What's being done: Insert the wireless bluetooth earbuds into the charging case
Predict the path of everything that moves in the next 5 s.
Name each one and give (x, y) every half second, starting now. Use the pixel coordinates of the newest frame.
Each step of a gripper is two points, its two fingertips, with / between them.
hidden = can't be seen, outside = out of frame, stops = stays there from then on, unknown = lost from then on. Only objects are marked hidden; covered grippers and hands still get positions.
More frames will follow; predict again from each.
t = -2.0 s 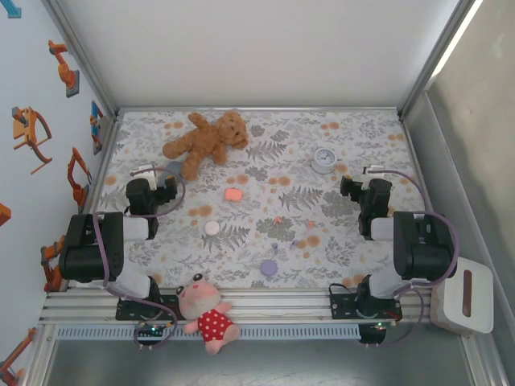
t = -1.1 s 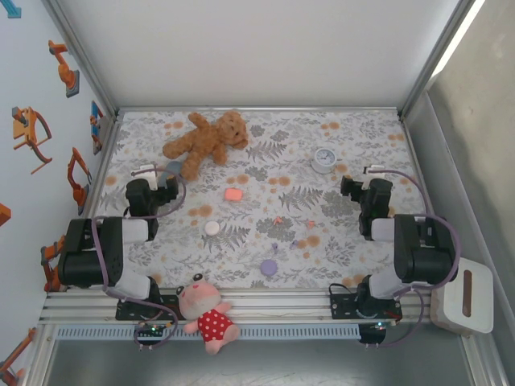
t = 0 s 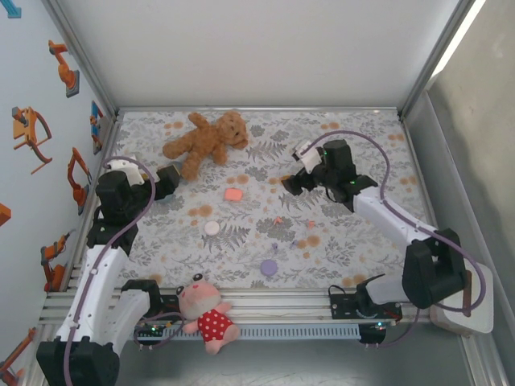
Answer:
pink charging case: (233, 195) (233, 195) (233, 195) (233, 195) (233, 194) (235, 191) (241, 178) hidden hidden hidden hidden
robot's left gripper: (146, 173)/(172, 168) (144, 179)/(171, 174) (144, 179)/(171, 174) (145, 180)/(171, 175) (145, 180)/(172, 176) (146, 181)/(172, 176) (157, 180)/(181, 177) (187, 160)/(200, 163) (222, 163)/(232, 170) (241, 162)/(249, 169) (249, 163)/(255, 168)
robot's right gripper: (284, 177)/(305, 158) (248, 190)/(256, 164) (240, 202)/(243, 177) (233, 203)/(237, 181) (234, 202)/(236, 189) (236, 203)/(237, 192) (239, 182)/(242, 170) (251, 165)/(256, 152) (258, 163)/(262, 149) stops

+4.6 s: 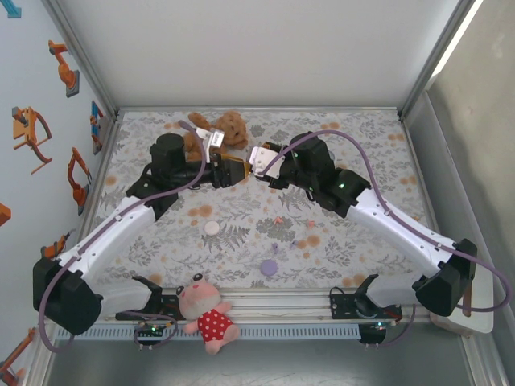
robot's left gripper: (243, 162)/(251, 169) (250, 163)/(255, 167) (252, 162)/(255, 165) (251, 165)/(255, 168) (252, 165)/(254, 167) (236, 162)/(238, 164) (236, 154)/(237, 158) (238, 158)/(239, 163) stops
robot's right gripper: (257, 166)/(261, 152) (256, 167)/(261, 153) (254, 169)/(258, 155) (254, 169)/(258, 155) (252, 173)/(259, 152) (257, 183)/(271, 151) (258, 185)/(270, 159) (254, 172)/(264, 150) (248, 157)/(258, 138) (247, 152)/(257, 135) (246, 143)/(257, 126)

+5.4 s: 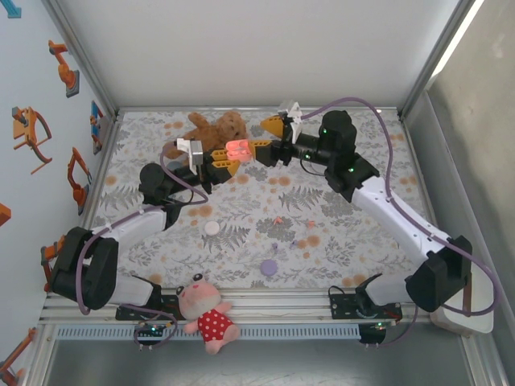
pink charging case: (238, 150) (233, 163) (226, 178) (229, 180) (231, 181) (232, 182) (231, 182) (230, 182) (233, 179) (237, 174) (240, 171)
pink earbud: (278, 220) (278, 220) (278, 220) (278, 220) (278, 220) (278, 220) (278, 220) (278, 220) hidden hidden (266, 166)
robot's left gripper: (238, 159)/(239, 165) (232, 171)/(233, 176) (223, 184)/(225, 191) (225, 187)/(227, 193) (227, 187)/(228, 193) (228, 188)/(229, 194) (227, 188)/(229, 194) (226, 189)/(228, 195) (227, 185)/(229, 191) (234, 181)/(236, 186) (238, 177)/(240, 182)
robot's right gripper: (249, 143)/(260, 126) (265, 158)/(279, 146) (271, 197)/(284, 194) (273, 216)/(285, 216) (274, 219)/(284, 219) (273, 219)/(281, 218) (273, 219)/(279, 219) (274, 219)/(277, 219) (273, 207)/(277, 206) (274, 179)/(277, 177) (266, 166)/(270, 162)

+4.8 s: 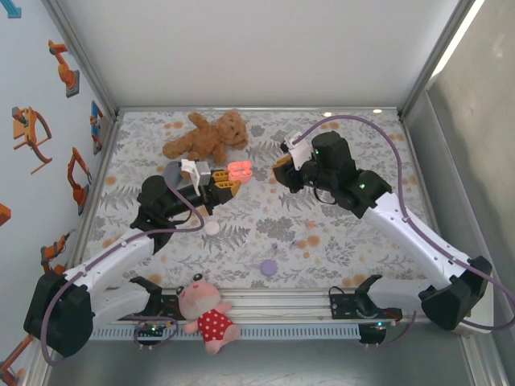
pink earbud: (272, 166) (258, 166) (243, 166) (236, 168) (234, 171) (234, 171) (233, 171) (233, 171) (232, 173) (231, 174) (231, 178)
robot's right gripper: (273, 168)/(277, 165) (256, 164)/(259, 159) (241, 160)/(244, 156) (237, 164)/(240, 160) (234, 170)/(237, 165) (233, 173)/(239, 162) (236, 165)/(252, 144) (255, 156)/(286, 134) (293, 158)/(325, 150) (307, 200)/(331, 201) (305, 217)/(319, 219)

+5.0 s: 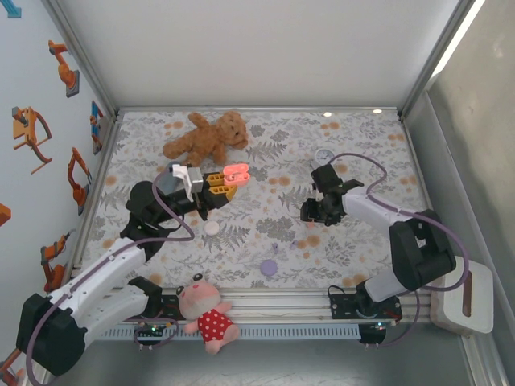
pink charging case: (237, 175) (236, 178) (236, 178) (236, 178) (240, 176) (246, 174) (253, 172) (257, 171) stops
pink earbud: (231, 178) (230, 180) (230, 180) (230, 180) (235, 178) (242, 176) (248, 173) (252, 172) stops
pink earbud: (311, 224) (311, 224) (311, 224) (311, 223) hidden hidden (279, 166) (271, 167) (266, 169) stops
robot's left gripper: (233, 182)/(235, 187) (232, 184)/(234, 190) (232, 185)/(234, 190) (232, 184)/(234, 190) (233, 181)/(235, 187) (244, 182)/(245, 187) (250, 180)/(252, 184) (255, 179)/(256, 184) stops
robot's right gripper: (305, 217)/(319, 219) (306, 221)/(315, 223) (308, 222)/(314, 223) (309, 222)/(313, 222) (307, 210)/(311, 210) (303, 185)/(307, 184) (285, 168)/(288, 164) (274, 167)/(277, 162) (268, 166)/(270, 161) stops

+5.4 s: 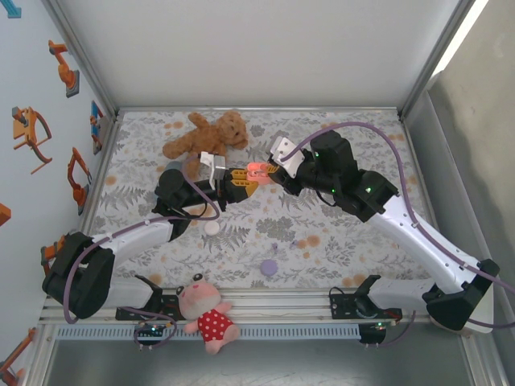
pink charging case: (259, 173) (259, 173) (259, 172) (258, 171) (255, 168) (252, 164) (243, 161) (234, 154) (237, 153) stops
pink earbud: (253, 174) (253, 174) (253, 173) (253, 172) (250, 169) (247, 166) (238, 163) (229, 158) (231, 156) stops
pink earbud: (263, 171) (263, 173) (263, 173) (262, 172) (260, 168) (257, 164) (248, 162) (239, 156) stops
robot's left gripper: (256, 181)/(257, 186) (256, 181)/(257, 186) (256, 181)/(256, 185) (256, 179)/(256, 184) (254, 175)/(255, 180) (250, 172)/(251, 177) (241, 169)/(243, 175) (233, 164)/(234, 169) stops
robot's right gripper: (268, 168)/(270, 164) (267, 169)/(269, 165) (263, 174)/(267, 166) (262, 173)/(271, 157) (277, 148)/(304, 128) (270, 148)/(290, 138) (263, 153)/(279, 143) (255, 155)/(266, 147) (247, 161)/(255, 152) (243, 159)/(249, 148) (242, 160)/(248, 148)

